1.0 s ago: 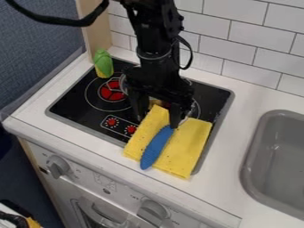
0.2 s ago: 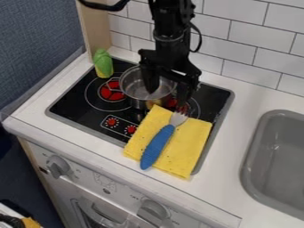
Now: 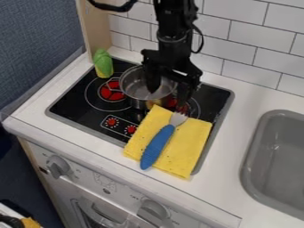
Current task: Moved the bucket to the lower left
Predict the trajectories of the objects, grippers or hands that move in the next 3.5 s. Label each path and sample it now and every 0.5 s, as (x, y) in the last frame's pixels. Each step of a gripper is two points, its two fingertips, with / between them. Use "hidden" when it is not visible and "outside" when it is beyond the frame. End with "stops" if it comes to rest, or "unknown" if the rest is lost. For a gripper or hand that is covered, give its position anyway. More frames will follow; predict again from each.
small steel pot: (148, 87) (147, 87) (144, 88) (132, 78) (74, 90) (66, 95) (65, 96) (68, 100)
black robot gripper: (152, 92)/(181, 105) (159, 96)/(174, 107) (160, 97)/(168, 104) (148, 72)/(155, 79) (90, 84)/(98, 91) (80, 91)/(88, 98) (80, 95)/(90, 102) (85, 94)/(112, 99)

